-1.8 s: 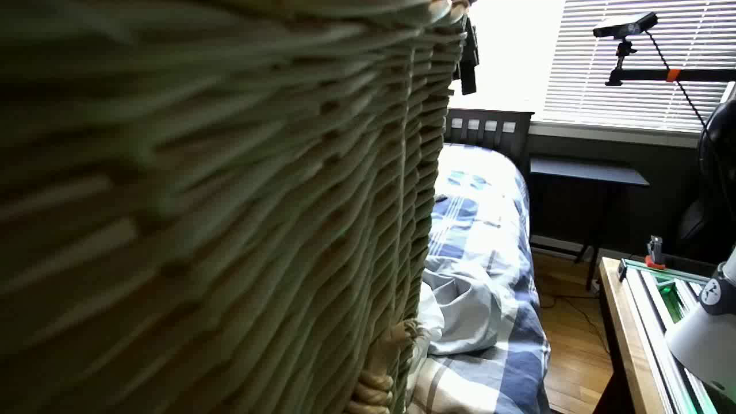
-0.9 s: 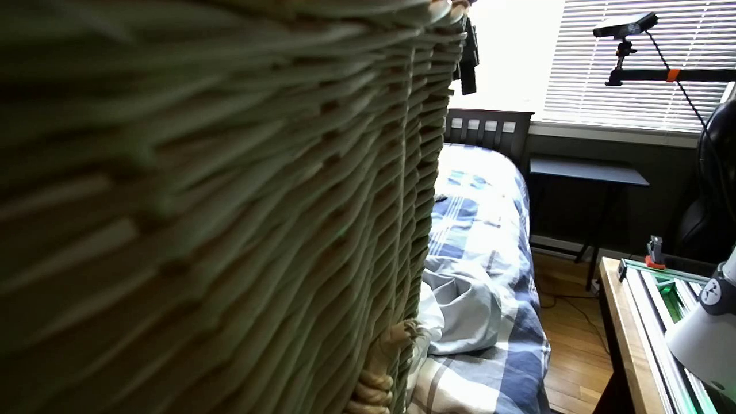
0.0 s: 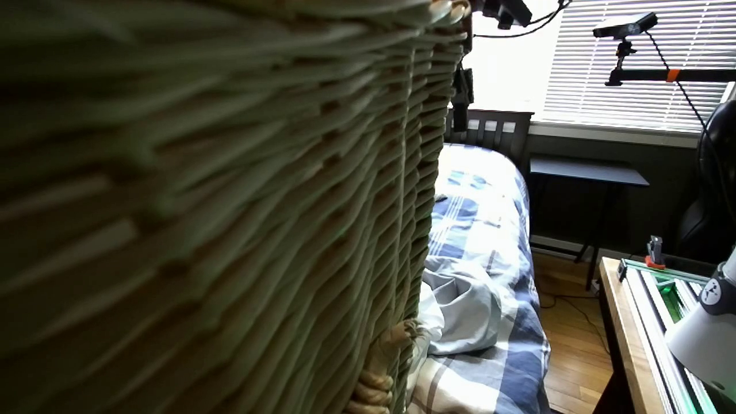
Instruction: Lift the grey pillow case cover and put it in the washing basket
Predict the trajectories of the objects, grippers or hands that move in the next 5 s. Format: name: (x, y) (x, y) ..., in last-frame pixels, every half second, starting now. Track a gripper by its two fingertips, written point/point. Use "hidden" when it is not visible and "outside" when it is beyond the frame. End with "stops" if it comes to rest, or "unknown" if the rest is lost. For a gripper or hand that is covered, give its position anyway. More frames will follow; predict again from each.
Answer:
grey pillowcase: (446, 306) (446, 306) (446, 306) (446, 306) (446, 308) (446, 311) (443, 312) (426, 295) (406, 256) (400, 221) (404, 211)
black robot gripper: (425, 133)/(460, 130) (439, 206)/(472, 198) (441, 236)/(475, 226) (442, 263)/(478, 251) (441, 277)/(471, 269) (441, 291)/(463, 285) (438, 296)/(451, 294) (424, 259)/(430, 258) (404, 186)/(410, 186) (395, 125)/(400, 126) (400, 108)/(406, 109)

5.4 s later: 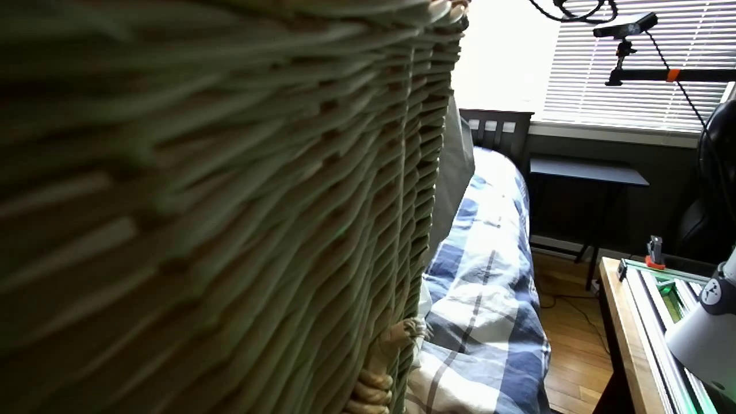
grey pillowcase: (423, 175) (438, 135) (428, 99) (423, 76) (423, 69) hidden hidden (474, 49) (478, 98) (480, 118) (481, 129)

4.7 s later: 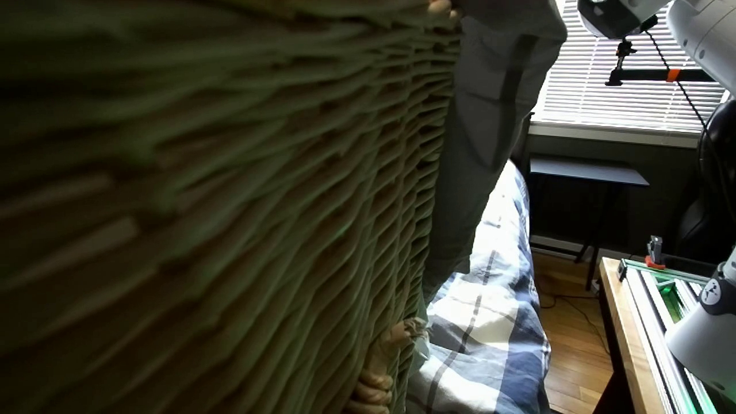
grey pillowcase: (481, 124) (481, 132) (481, 138) stops

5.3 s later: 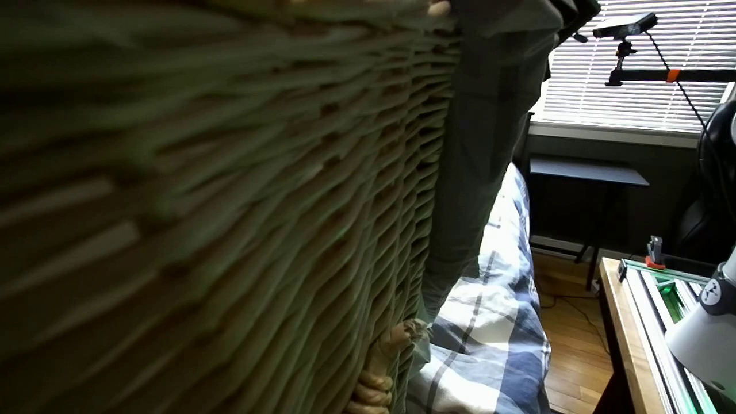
grey pillowcase: (478, 143) (478, 143) (478, 143) (477, 144) (475, 133) (469, 84) (463, 34) hidden hidden hidden hidden
black robot gripper: (474, 98)/(508, 106) (469, 159)/(504, 167) (471, 186)/(504, 193) (474, 192)/(483, 194) (465, 149)/(470, 151) outside outside outside outside outside outside

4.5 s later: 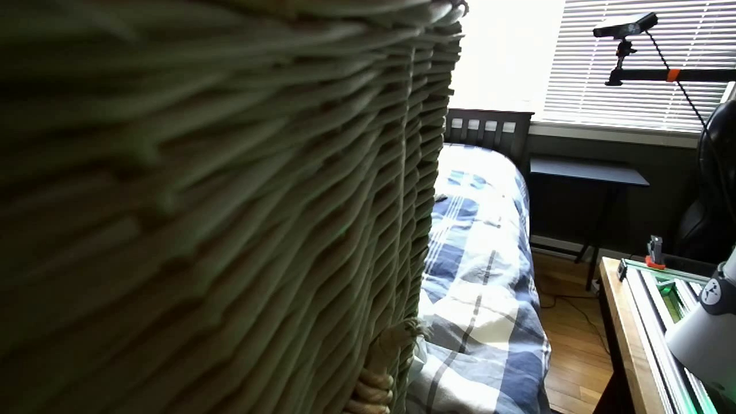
black robot gripper: outside outside outside outside outside outside outside outside (430, 70)/(458, 77) (419, 86)/(439, 92) (419, 79)/(425, 82)

